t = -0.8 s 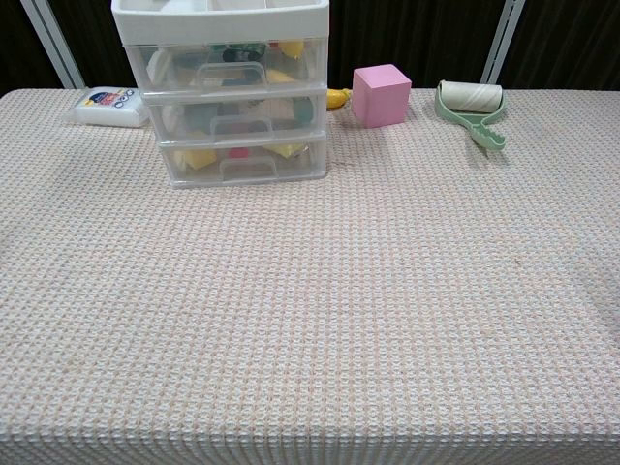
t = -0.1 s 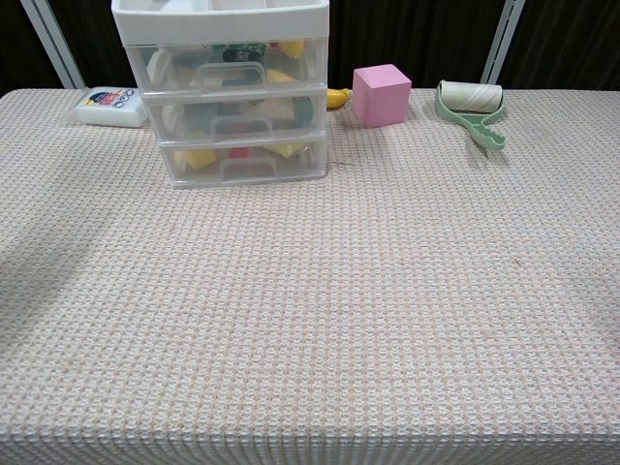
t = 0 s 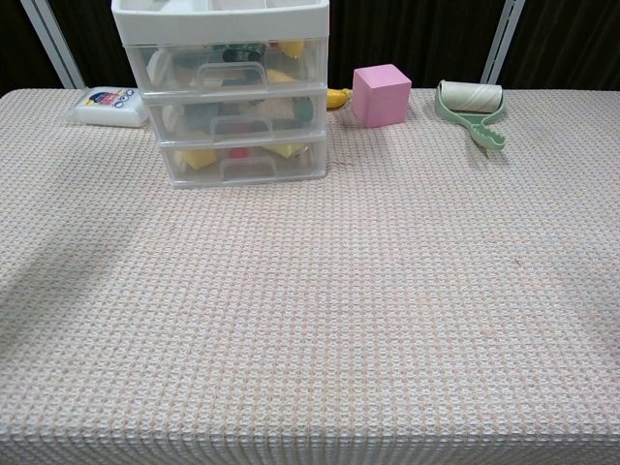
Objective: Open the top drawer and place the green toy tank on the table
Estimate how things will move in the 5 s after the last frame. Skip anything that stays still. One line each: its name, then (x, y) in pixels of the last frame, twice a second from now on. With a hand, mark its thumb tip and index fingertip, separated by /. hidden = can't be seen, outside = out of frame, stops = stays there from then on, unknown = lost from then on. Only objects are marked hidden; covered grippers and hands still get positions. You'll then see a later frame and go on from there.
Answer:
clear plastic top drawer: (231, 50) (231, 50) (231, 50) (231, 50) (232, 50) (233, 51) (229, 56) (228, 60) (228, 62) (228, 62) (228, 78)
green toy tank: (244, 51) (244, 51) (244, 51) (244, 51) (246, 51) (247, 52) (244, 57) (243, 61) (243, 62) (243, 62) (245, 67)
left robot hand: outside (206, 165)/(230, 100) (227, 136)/(236, 86) (248, 111)/(244, 75) (265, 103)/(262, 75) (262, 103)/(264, 79) (255, 113)/(259, 88) (239, 128)/(246, 89) (214, 130)/(224, 59) (202, 130)/(218, 65) (195, 141)/(215, 90)

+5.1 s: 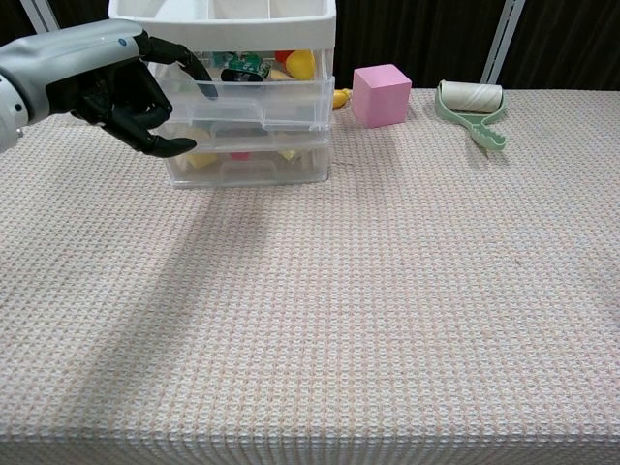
clear plastic top drawer: (228, 82) (233, 85) (238, 102) (238, 104) (234, 109) (234, 109) (234, 109) (232, 107) (228, 111) stops
green toy tank: (245, 69) (251, 80) (254, 94) (253, 100) (252, 102) (252, 102) (252, 102) (248, 102) (237, 73) (275, 192) (305, 291)
left robot hand: (194, 143)/(214, 96) (196, 151)/(217, 103) (198, 171)/(221, 119) (195, 187)/(226, 123) (149, 158)/(195, 58) (208, 80)/(241, 31) (231, 111)/(263, 67) (227, 125)/(261, 86) (224, 90)/(251, 51) (260, 205)/(294, 174) (281, 288)/(343, 240)

